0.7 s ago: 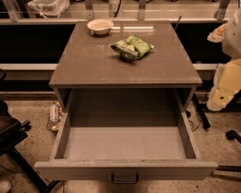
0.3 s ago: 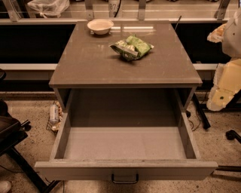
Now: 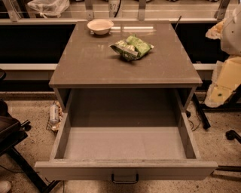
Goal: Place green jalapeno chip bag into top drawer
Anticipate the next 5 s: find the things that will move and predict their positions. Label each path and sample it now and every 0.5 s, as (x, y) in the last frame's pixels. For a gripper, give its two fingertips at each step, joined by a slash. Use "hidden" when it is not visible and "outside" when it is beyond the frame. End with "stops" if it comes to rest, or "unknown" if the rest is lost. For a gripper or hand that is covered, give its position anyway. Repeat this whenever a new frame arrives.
green jalapeno chip bag: (132, 48) (132, 48) (132, 48) (132, 48) (132, 48) (132, 48) (131, 48) (130, 49) (129, 47) (128, 46) (130, 40)
robot gripper with yellow fingers: (211, 104)/(207, 35) (188, 80)/(186, 15) (176, 68)/(174, 6) (168, 62)/(167, 3) (154, 56)/(154, 6) (141, 58)/(143, 16) (132, 59)/(133, 30) (127, 58)/(128, 41) (127, 56)/(127, 42) (126, 54)/(127, 43) (129, 47)/(129, 36)

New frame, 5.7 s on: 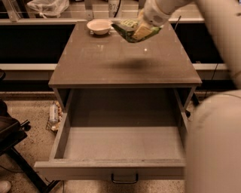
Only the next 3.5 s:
green jalapeno chip bag: (136, 31) (146, 32) (159, 55) (165, 88) (158, 105) (150, 111) (149, 110) (147, 118)
robot gripper with yellow fingers: (134, 37)/(135, 25) (144, 42)/(144, 30) (156, 66)/(156, 54) (164, 96)/(163, 86) (158, 111)/(158, 101) (150, 117)/(150, 106) (149, 116)/(150, 106) (150, 120)/(147, 106)

